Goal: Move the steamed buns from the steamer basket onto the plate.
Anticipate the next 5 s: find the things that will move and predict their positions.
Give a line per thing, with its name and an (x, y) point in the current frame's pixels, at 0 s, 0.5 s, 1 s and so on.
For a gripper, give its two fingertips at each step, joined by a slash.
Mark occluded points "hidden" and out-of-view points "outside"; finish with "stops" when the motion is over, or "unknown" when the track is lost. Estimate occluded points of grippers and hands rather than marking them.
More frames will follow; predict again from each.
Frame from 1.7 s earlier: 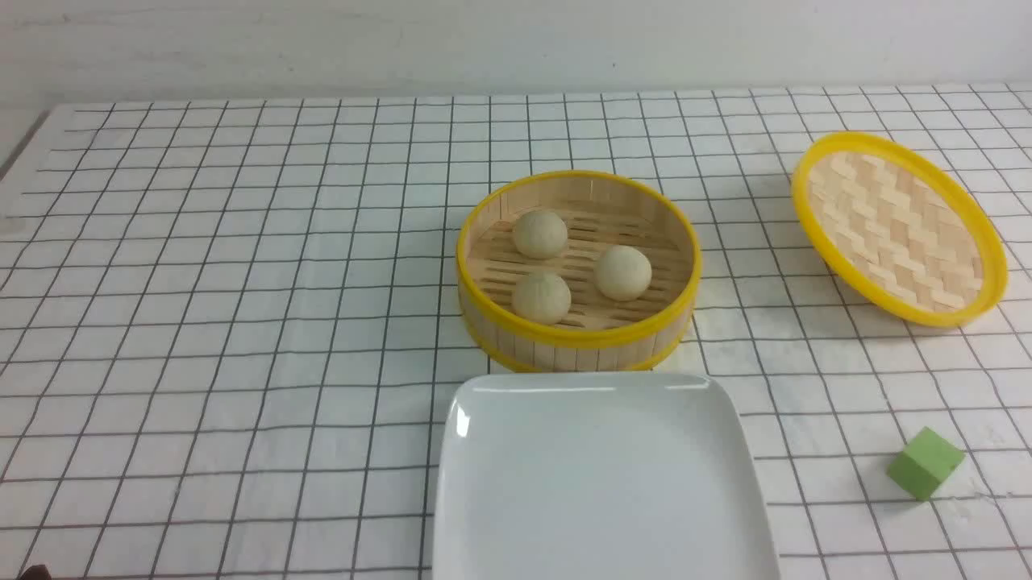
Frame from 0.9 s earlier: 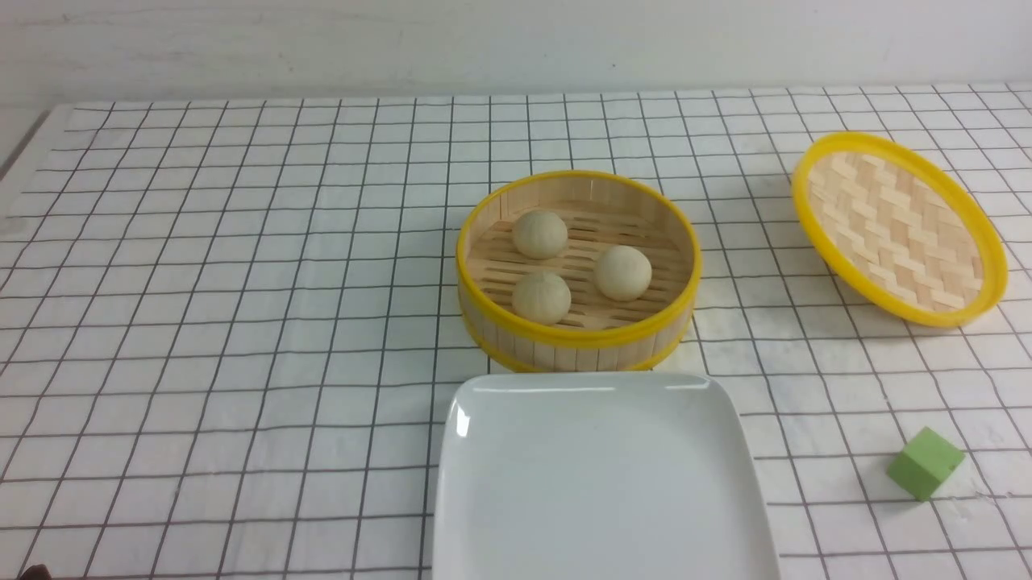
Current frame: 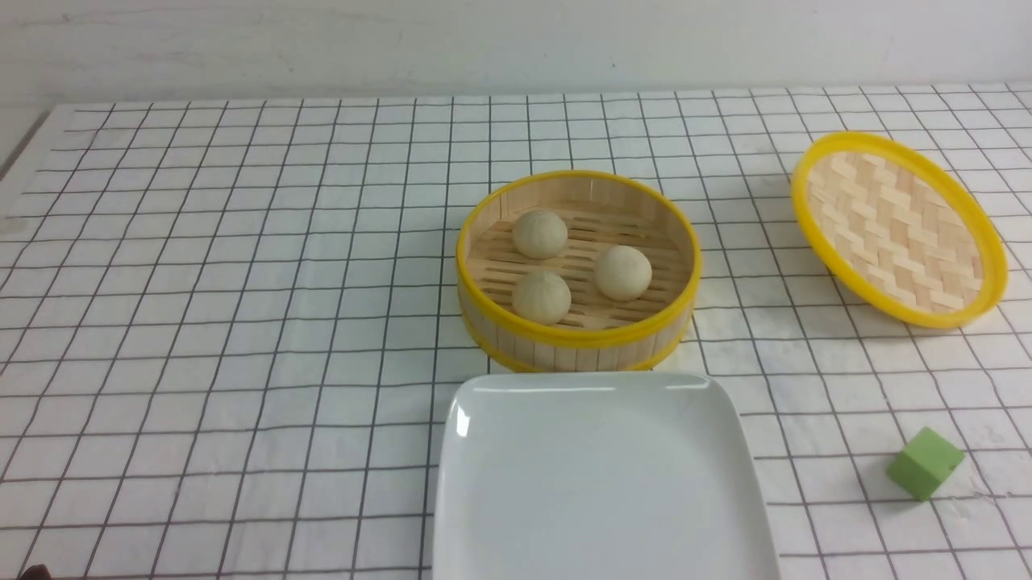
robot's left gripper: outside outside outside (19, 547)/(59, 519) (8, 492)/(42, 469) outside/(38, 412) (97, 279)/(151, 288) (207, 278)/(250, 295) (219, 285)/(261, 302) stops
robot's right gripper: outside outside outside outside outside outside (915, 163)/(929, 151) (688, 205)/(702, 187) (648, 250)/(665, 229) (626, 255)/(655, 225) (601, 270)/(626, 241)

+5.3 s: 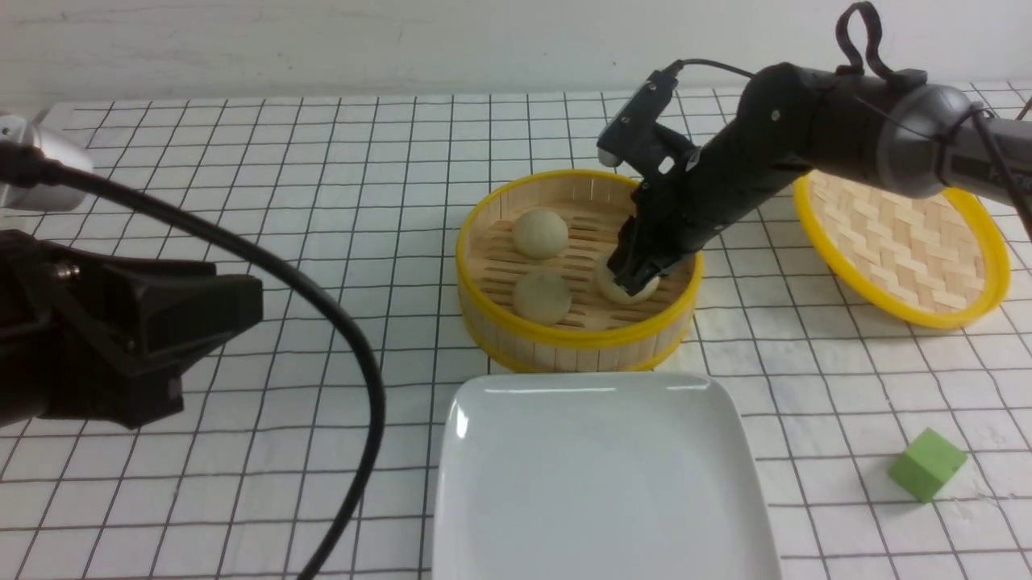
steamed bun: (627, 275) (647, 187) (726, 240) (719, 414) (682, 424) stops
robot's left gripper: (216, 281)/(258, 298) (216, 281)/(258, 297) (207, 269)/(250, 285) (206, 268)/(249, 284) (207, 269)/(250, 285) (208, 269)/(251, 285) (238, 264)/(277, 273) (308, 225)/(334, 237) (419, 180)/(447, 203) (441, 197)/(469, 218) (441, 192)/(471, 210)
robot's right gripper: (616, 270)/(623, 260) (642, 165)/(643, 163) (710, 217)/(711, 215) (698, 392)/(699, 391) (666, 408)/(667, 406) (654, 372)/(680, 339) (726, 229)/(762, 180) (748, 224)/(780, 174) (848, 134)/(889, 71) outside outside

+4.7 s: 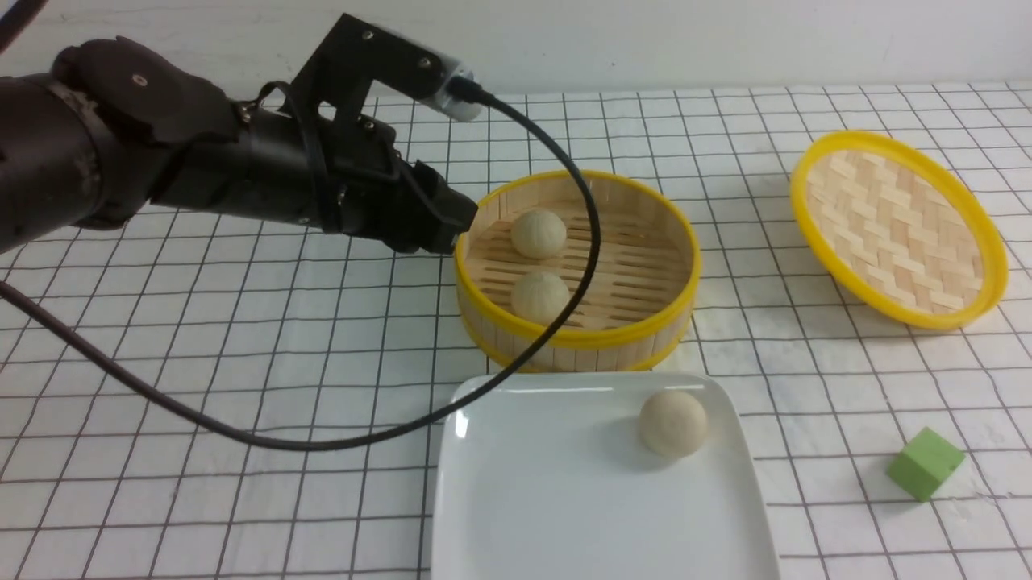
steamed bun: (542, 298) (542, 298) (542, 298) (542, 298) (542, 298) (542, 298) (542, 298) (533, 304) (515, 315) (497, 327) (555, 389)
robot's left gripper: (443, 197)/(472, 215) (441, 191)/(471, 208) (448, 174)/(479, 189) (448, 174)/(479, 189) (456, 160)/(487, 176) (508, 215)/(535, 231) (537, 243)/(563, 262) (532, 288)/(555, 304) (547, 199)/(549, 200) (497, 286)/(500, 287) (578, 435)/(580, 436)

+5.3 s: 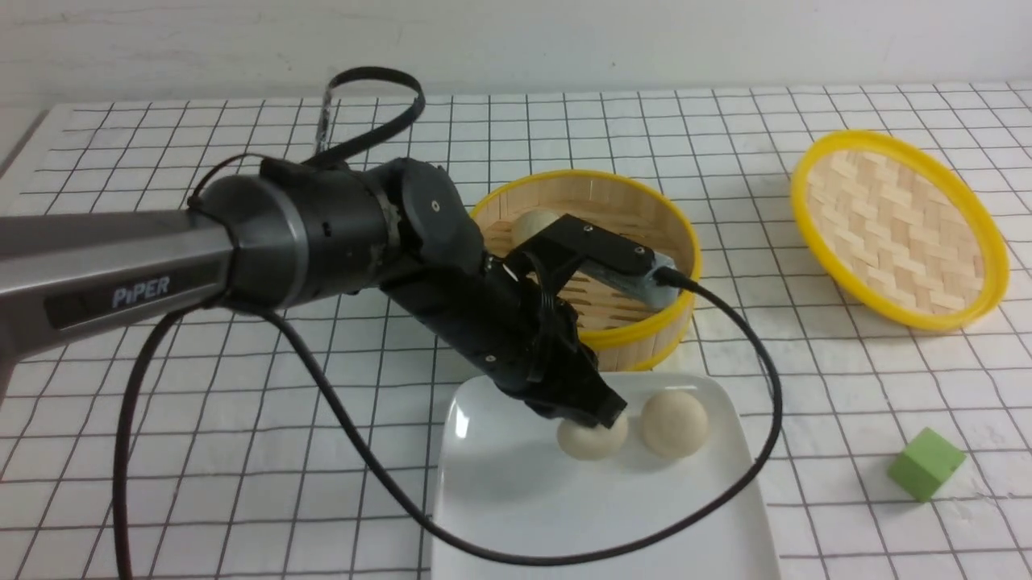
robot's left gripper: (597, 414)/(599, 416) (592, 387)/(595, 389) (591, 394)/(596, 398) (586, 415)/(605, 428) (590, 344)/(628, 369) (554, 146)/(593, 166) (468, 135)/(498, 143) (447, 119)/(476, 127) (487, 189)/(513, 198) (517, 195)/(552, 206) (530, 213)/(563, 223)

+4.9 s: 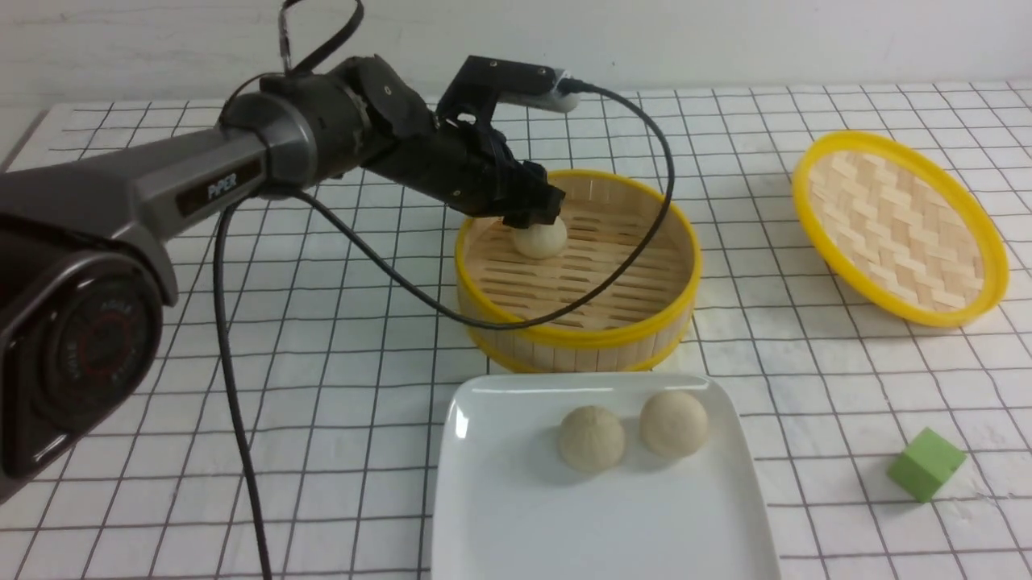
steamed bun: (540, 234) (545, 229) (548, 52) (546, 375) (528, 428) (519, 441) (508, 456) stops
robot's left gripper: (525, 205)/(559, 215) (552, 212)/(555, 213) (546, 27)/(548, 27) (537, 345)/(539, 346) (533, 408)/(535, 410) (530, 420)/(533, 423) (515, 389)/(560, 417) (319, 68)/(394, 111) outside/(14, 17) outside outside

